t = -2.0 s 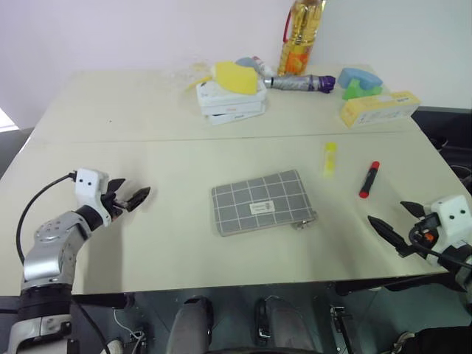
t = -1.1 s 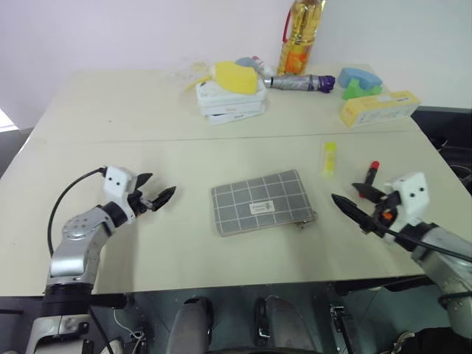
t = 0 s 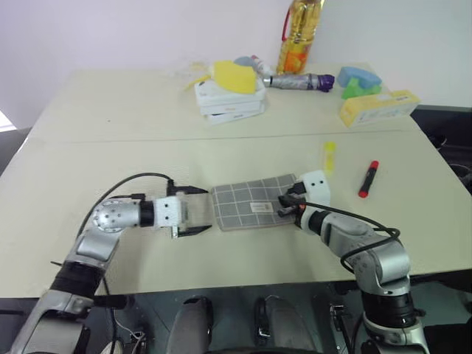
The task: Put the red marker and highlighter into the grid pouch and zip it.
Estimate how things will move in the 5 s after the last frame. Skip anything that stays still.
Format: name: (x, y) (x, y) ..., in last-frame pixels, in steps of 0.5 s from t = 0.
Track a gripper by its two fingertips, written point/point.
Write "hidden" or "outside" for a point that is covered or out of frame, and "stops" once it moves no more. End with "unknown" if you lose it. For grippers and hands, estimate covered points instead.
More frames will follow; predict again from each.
gray grid zipper pouch: (259, 204) (257, 202) (249, 181) (248, 177) (247, 173) (247, 170) (256, 166) (263, 162) (256, 153) (248, 153) (250, 154)
left gripper: (209, 192)/(212, 226) (239, 206)/(232, 221) (223, 191)/(227, 196) (222, 188)/(225, 193) (220, 185)/(223, 189) (218, 182)/(222, 187) (229, 180)/(232, 184) (240, 179)/(243, 183) (229, 169)/(232, 173) (220, 169)/(224, 173) (221, 169)/(225, 174)
right gripper: (282, 204)/(279, 197) (281, 204)/(278, 197) (293, 178)/(318, 172) (288, 176)/(305, 171) (284, 174)/(293, 171) (280, 173)/(283, 170) (257, 178)/(261, 176) (235, 185)/(240, 181) (274, 182)/(296, 166) (321, 164)/(340, 161) (321, 168)/(332, 165)

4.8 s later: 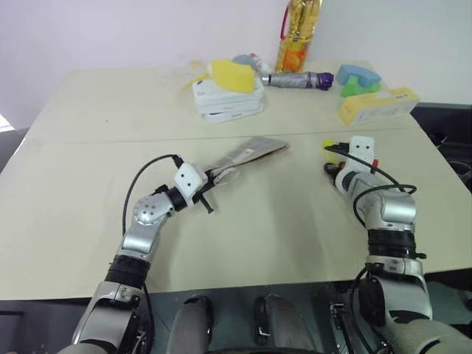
gray grid zipper pouch: (249, 153) (251, 155) (254, 156) (254, 156) (255, 156) (256, 157) (260, 173) (263, 189) (263, 186) (260, 175) (257, 164)
yellow highlighter: (330, 158) (318, 161) (306, 164) (299, 170) (299, 173) (302, 169) (289, 186) (277, 202) hidden hidden hidden
left gripper: (221, 169)/(225, 173) (221, 170)/(224, 174) (220, 170)/(224, 175) (220, 170)/(223, 174) (221, 170)/(224, 175) (221, 171)/(225, 176) (231, 185)/(232, 189) (241, 198)/(238, 203) (239, 195)/(238, 200) (233, 186)/(234, 191) (227, 177)/(231, 182)
right gripper: (325, 165)/(336, 164) (315, 171)/(327, 166) (306, 177)/(317, 169) (299, 184)/(311, 175) (299, 187)/(310, 177) (302, 184)/(313, 174) (293, 197)/(301, 186) (284, 210)/(289, 198) (301, 210)/(308, 193) (332, 198)/(341, 188) (364, 186)/(375, 184)

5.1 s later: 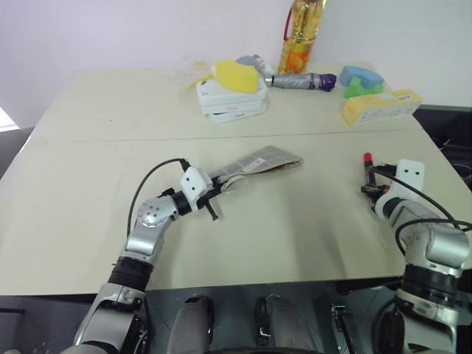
gray grid zipper pouch: (257, 164) (256, 162) (260, 166) (266, 172) (269, 181) (271, 164) (273, 146) (274, 148) (267, 162) (254, 180) (254, 182)
red and black marker: (370, 174) (319, 174) (313, 180) (301, 185) (282, 191) hidden hidden hidden hidden hidden hidden
left gripper: (227, 177)/(231, 182) (225, 174)/(229, 179) (228, 178)/(231, 183) (232, 183)/(235, 189) (240, 190)/(240, 197) (242, 173)/(244, 177) (243, 159)/(247, 162) (243, 159)/(248, 161) (235, 164)/(240, 166) (210, 178)/(218, 199) (182, 189)/(195, 206)
right gripper: (364, 186)/(375, 184) (328, 189)/(336, 181) (323, 193)/(330, 185) (312, 195)/(318, 187) (288, 195)/(291, 189) (281, 195)/(294, 173) (261, 173)/(285, 156) (269, 156)/(284, 152) (332, 156)/(336, 153) (329, 191)/(350, 179) (322, 208)/(348, 190)

